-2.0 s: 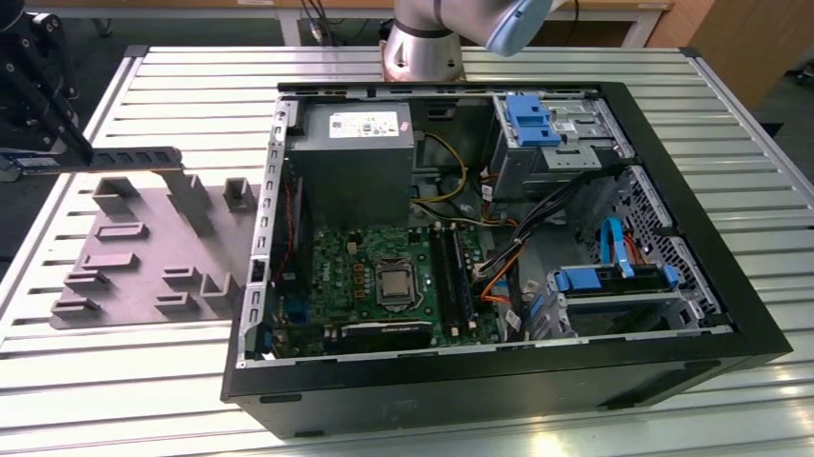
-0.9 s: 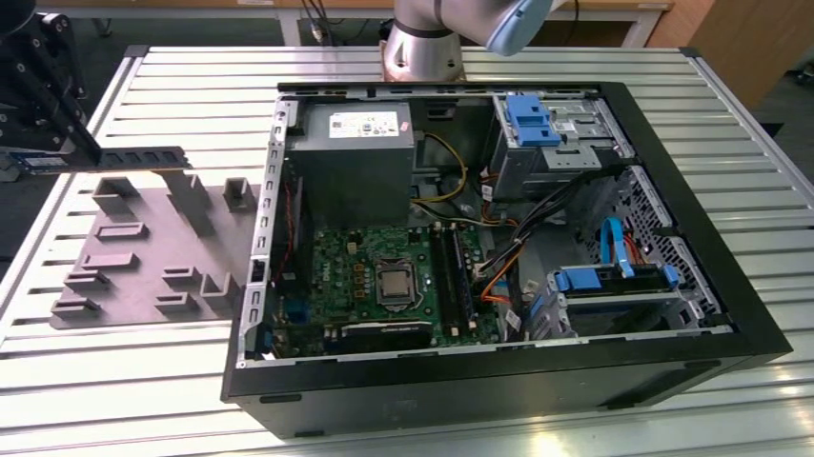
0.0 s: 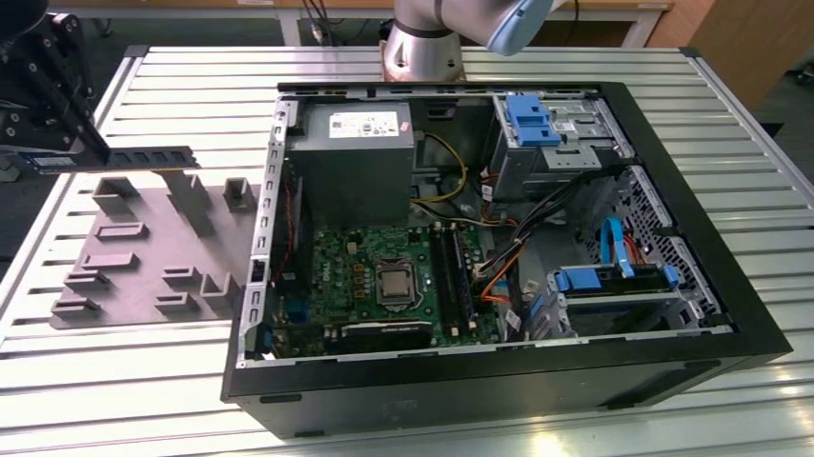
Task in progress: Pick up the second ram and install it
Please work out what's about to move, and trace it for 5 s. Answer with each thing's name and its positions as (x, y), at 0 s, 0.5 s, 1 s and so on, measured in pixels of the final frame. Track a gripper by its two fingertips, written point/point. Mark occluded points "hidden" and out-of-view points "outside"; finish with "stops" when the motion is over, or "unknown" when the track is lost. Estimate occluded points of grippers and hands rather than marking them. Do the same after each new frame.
blue RAM stick: (109, 160) (113, 159) (117, 159) (121, 159) (126, 159) (130, 159) (136, 159) (141, 159) (146, 158) (151, 157) (156, 157)
gripper: (101, 171)/(99, 175) (105, 171)/(104, 175) (109, 171)/(107, 175) (113, 171)/(111, 174) (117, 170)/(116, 174) (122, 170)/(121, 174) (127, 170)/(126, 174) (132, 170)/(130, 174) (137, 170)/(136, 173) (141, 169)/(140, 173) (146, 169)/(144, 173)

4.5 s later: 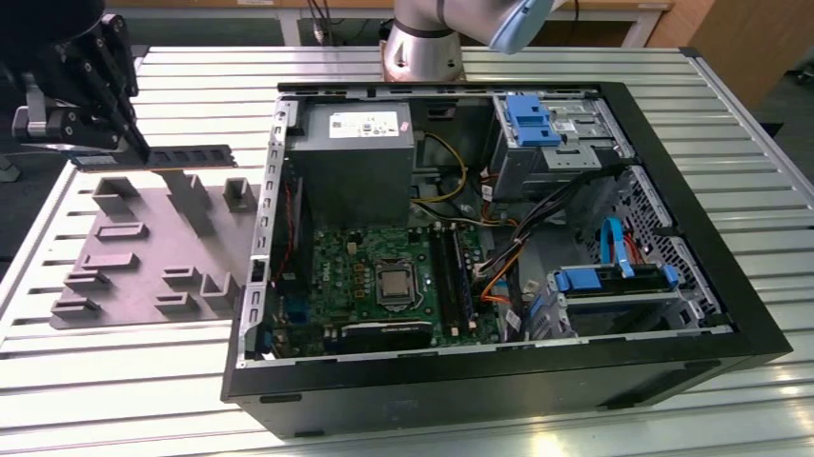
blue RAM stick: (151, 157) (156, 157) (161, 157) (165, 157) (171, 157) (176, 157) (182, 157) (186, 156) (193, 156) (202, 156) (210, 156)
gripper: (141, 169)/(140, 173) (146, 169)/(144, 173) (150, 169)/(149, 173) (155, 169)/(154, 173) (160, 169)/(159, 172) (166, 168)/(165, 172) (171, 168)/(170, 172) (176, 168)/(175, 172) (181, 168)/(180, 172) (187, 167)/(186, 171) (193, 167)/(193, 171)

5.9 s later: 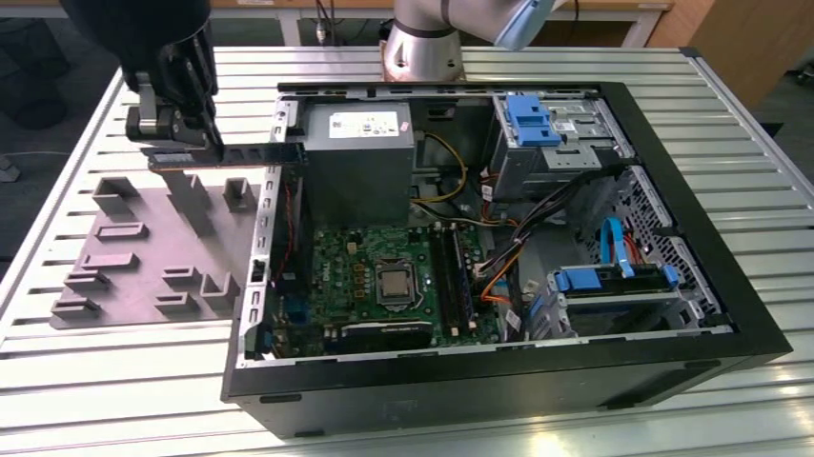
blue RAM stick: (225, 156) (237, 156) (249, 155) (260, 155) (271, 154) (282, 154) (294, 154) (307, 154) (320, 153) (334, 152) (350, 151)
gripper: (215, 166)/(214, 170) (227, 166)/(226, 170) (239, 165)/(239, 169) (250, 165)/(249, 169) (259, 165)/(259, 168) (270, 164)/(270, 168) (282, 164)/(282, 167) (294, 163)/(294, 167) (307, 163)/(307, 167) (324, 162)/(324, 166) (342, 162)/(342, 165)

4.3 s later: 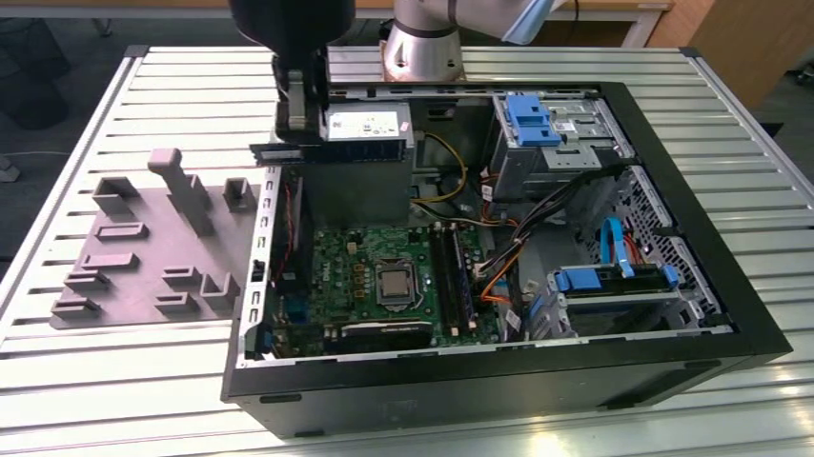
blue RAM stick: (328, 152) (344, 152) (358, 151) (371, 151) (383, 151) (396, 151) (411, 151) (423, 151) (427, 151) (431, 151) (435, 151)
gripper: (317, 162)/(316, 166) (336, 162)/(336, 165) (345, 162)/(345, 165) (356, 161)/(355, 165) (370, 161)/(370, 164) (384, 160)/(384, 164) (398, 160)/(399, 163) (412, 159)/(413, 163) (420, 159)/(420, 163) stops

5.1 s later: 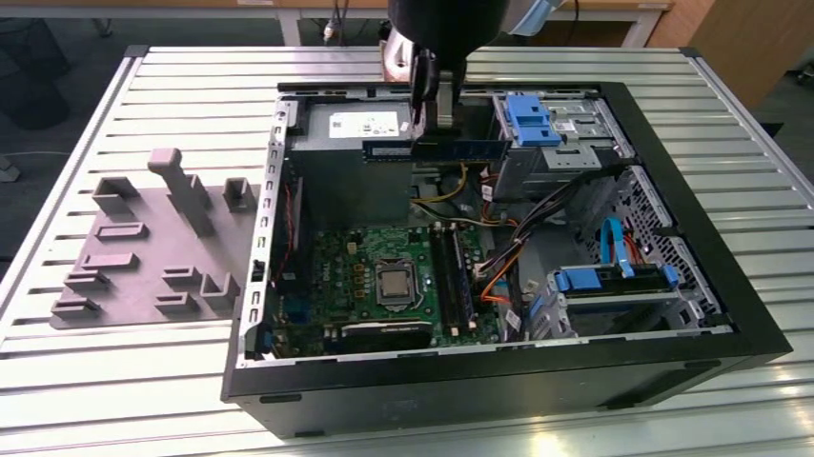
blue RAM stick: (436, 151) (437, 152) (437, 153) (438, 154) (439, 155) (440, 156) (440, 158) (441, 161) stops

